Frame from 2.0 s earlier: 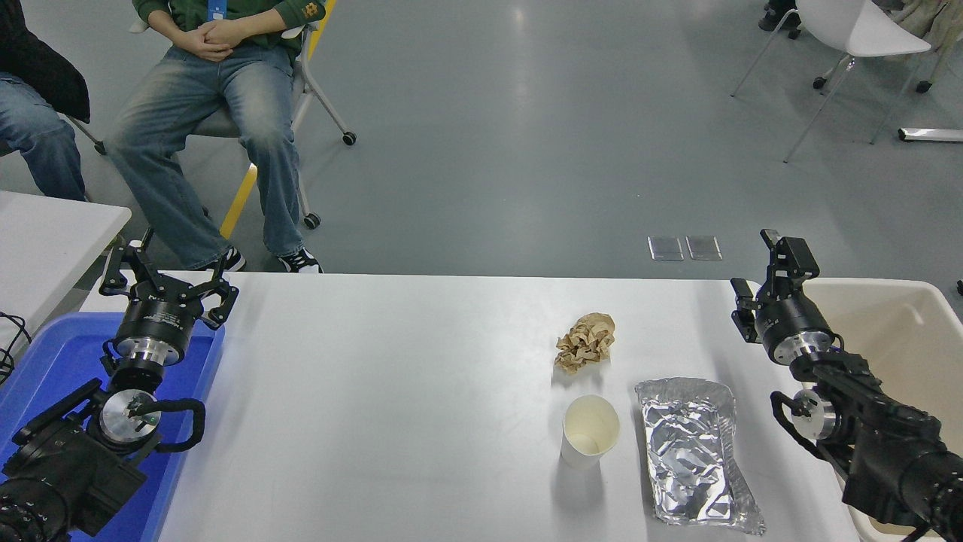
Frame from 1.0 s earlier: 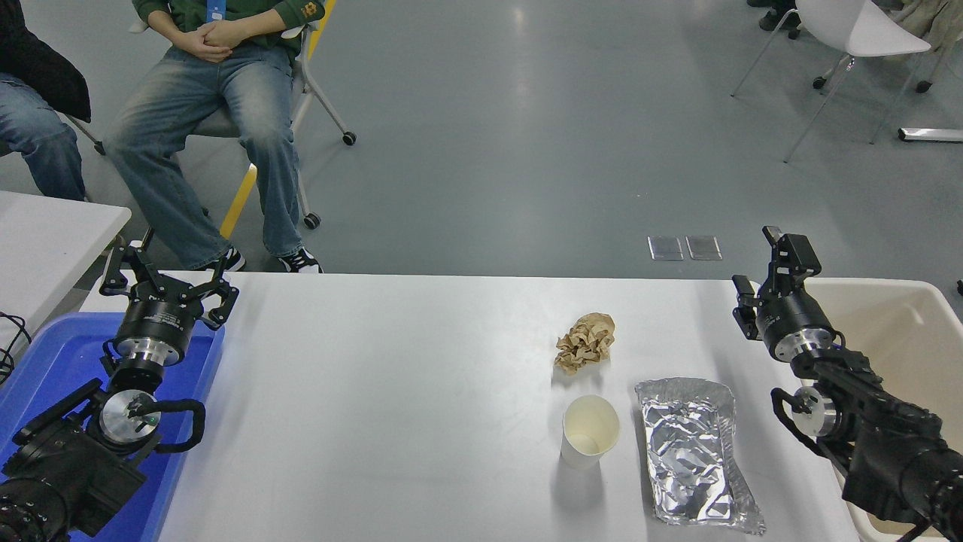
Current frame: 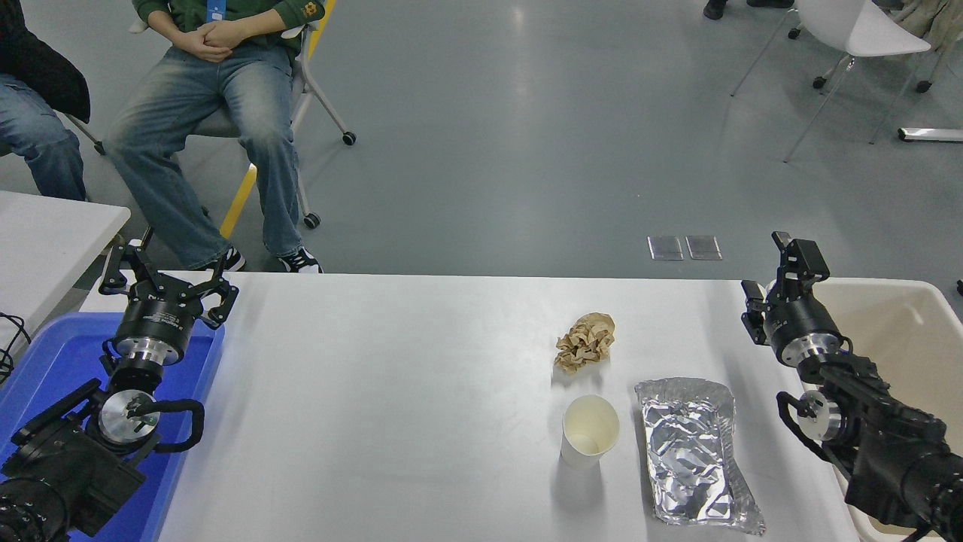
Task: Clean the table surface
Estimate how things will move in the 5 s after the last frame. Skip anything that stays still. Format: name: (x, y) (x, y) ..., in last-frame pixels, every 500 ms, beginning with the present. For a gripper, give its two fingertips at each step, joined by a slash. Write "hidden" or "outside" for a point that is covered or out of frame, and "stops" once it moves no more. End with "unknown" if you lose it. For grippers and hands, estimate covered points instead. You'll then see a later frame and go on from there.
white paper cup: (590, 431) (590, 431) (590, 431) (590, 431) (590, 431) (590, 431) (590, 431) (590, 431) (595, 436) (596, 426) (599, 412)
robot's right gripper: (779, 227)/(749, 270) (753, 236)/(729, 280) (718, 237)/(707, 283) (680, 260)/(688, 296) (621, 322)/(646, 332) (597, 384)/(636, 377) (606, 410)/(652, 399) (603, 430)/(649, 415) (609, 425)/(624, 420) (606, 420)/(606, 420) (601, 406)/(601, 406)

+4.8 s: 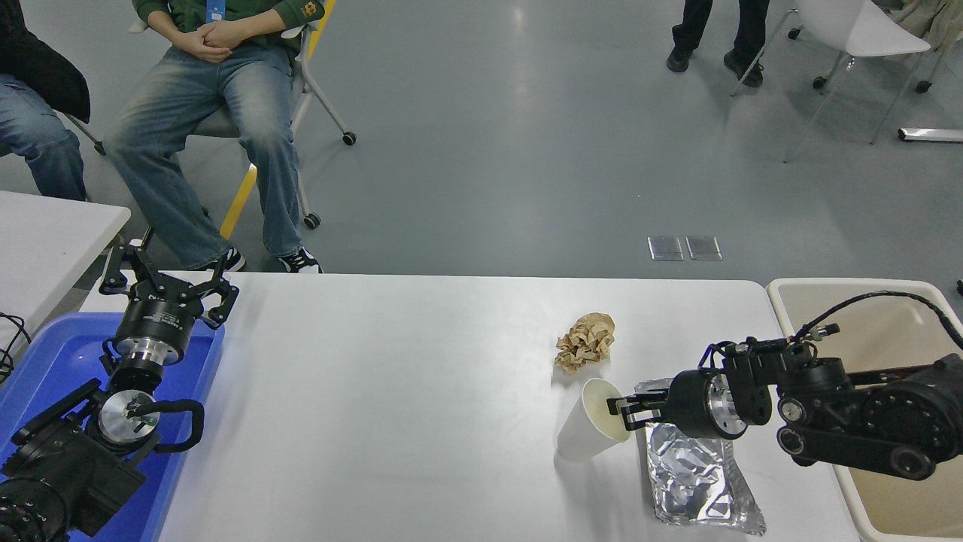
white paper cup: (593, 419) (608, 402) (653, 351) (712, 303) (796, 284) (865, 297) (905, 327) (931, 363) (930, 381) (925, 388) hidden
robot's right gripper: (602, 409)/(602, 409) (614, 392)/(614, 392) (665, 338)/(665, 338) (733, 288)/(733, 288) (802, 271)/(802, 271) (891, 288)/(891, 288) (929, 326)/(929, 326) (959, 359)/(959, 359) (957, 379)/(957, 379) (938, 375)/outside (922, 363)/outside

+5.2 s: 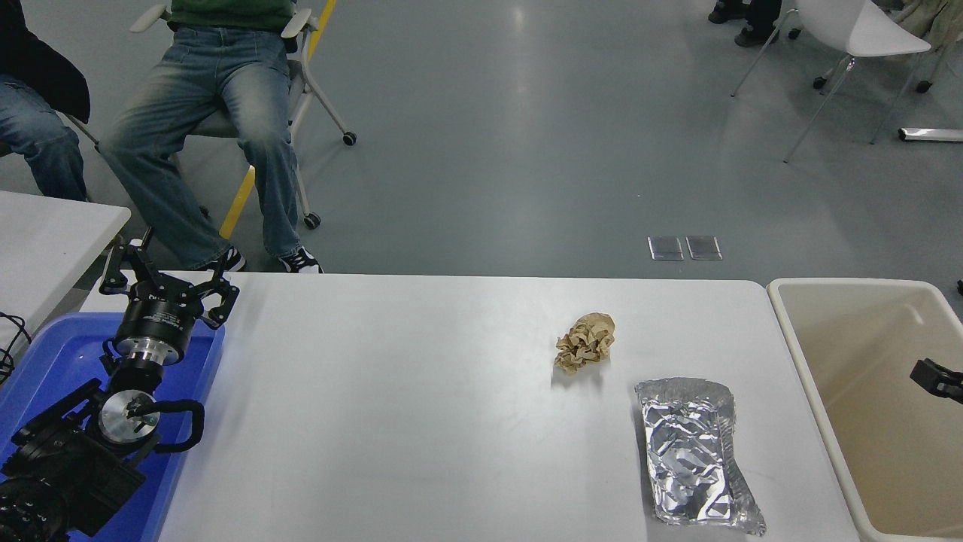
robot's right gripper: (922, 362)/outside (870, 330)/(925, 362) (734, 305)/(759, 341) (677, 281)/(682, 324) (649, 262)/(645, 307) (644, 301)/(655, 339) (652, 312)/(673, 345) (682, 239)/(679, 279) (710, 227)/(696, 269) (693, 244)/(681, 286) (677, 308)/(687, 342)

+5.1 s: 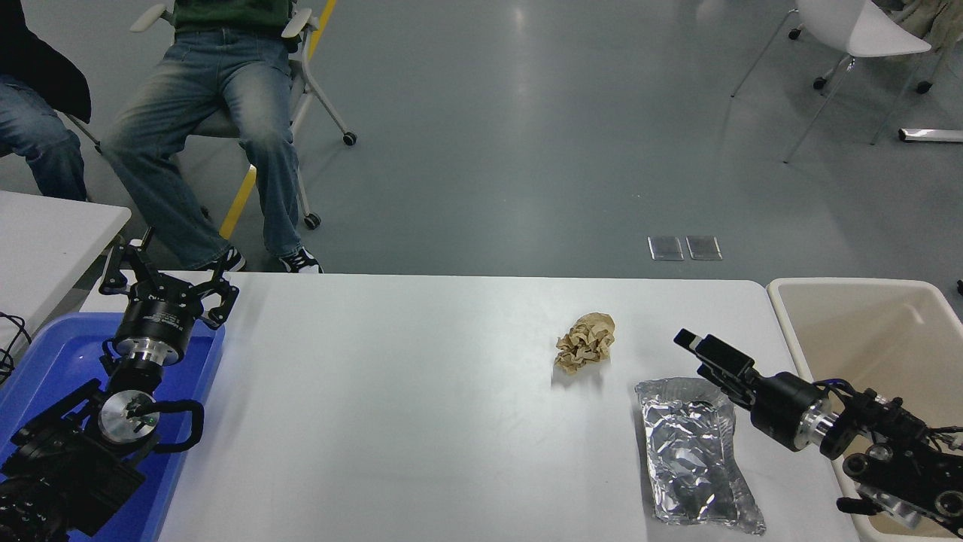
aluminum foil tray: (695, 455) (695, 455) (695, 455) (695, 455) (695, 455) (695, 453) (698, 441) (729, 406) (779, 359) (829, 338) (868, 339)
robot's right gripper: (675, 331)/(692, 358) (692, 379)/(732, 389) (704, 404)/(752, 409) (706, 455)/(753, 457) (704, 462)/(741, 462) (712, 459)/(712, 459) (711, 446)/(711, 446) (737, 412)/(737, 412) (793, 361)/(793, 361) (845, 338)/(845, 338) (893, 343)/(893, 343)

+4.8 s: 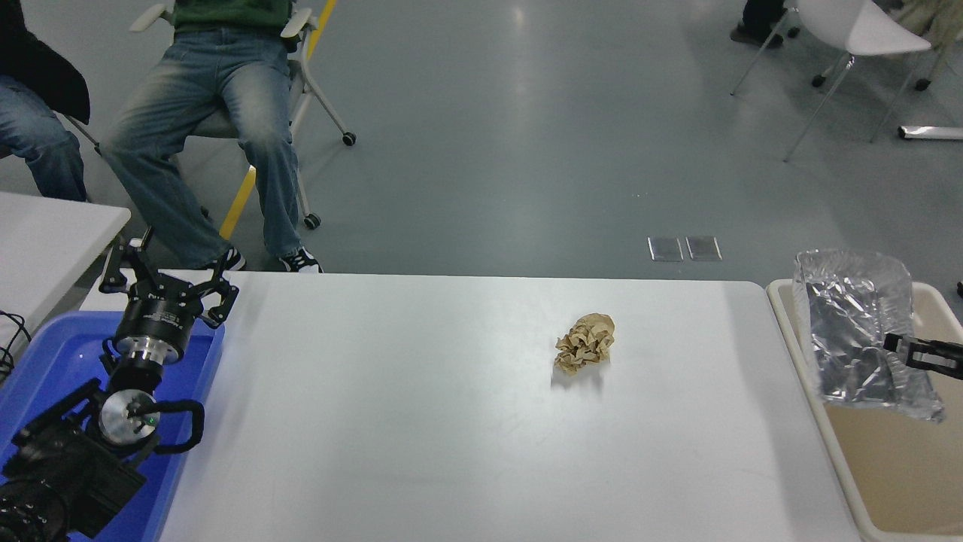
aluminum foil tray: (861, 333) (881, 351) (915, 370) (931, 378) (928, 384) (919, 387) (915, 382) hidden hidden hidden hidden
robot's right gripper: (878, 338)/(878, 338) (902, 356)/(902, 356) (938, 376)/(938, 376) outside (960, 393)/(960, 393) (950, 394)/(950, 394) (915, 390)/outside (915, 382)/outside (927, 372)/outside (932, 334)/outside outside

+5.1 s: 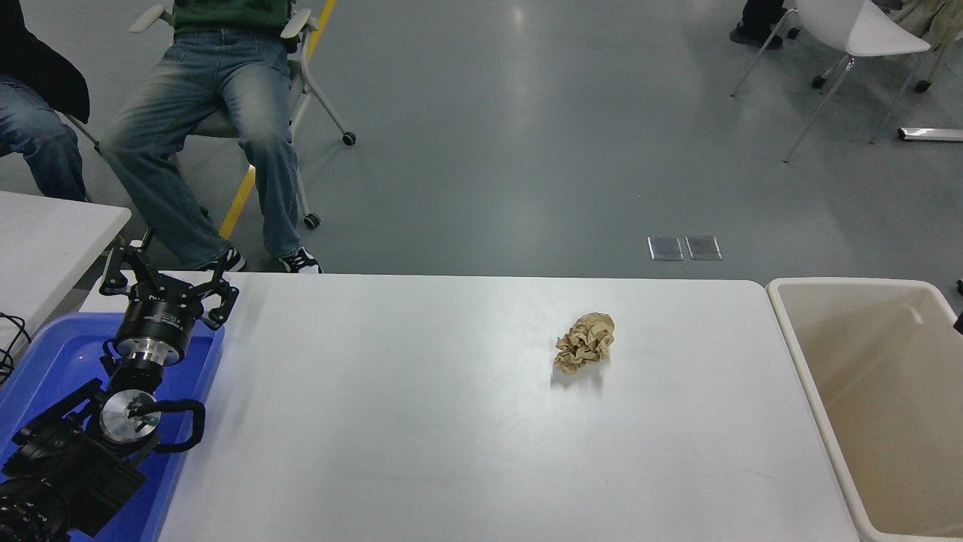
robot's right gripper: outside outside (899, 245)/(873, 299) (828, 245)/(784, 293) (789, 253)/(741, 294) (791, 248)/(744, 289) (795, 239)/(747, 280) (763, 221)/(725, 270) (676, 231)/(670, 285) (604, 279)/(639, 313) (573, 307)/(621, 324)

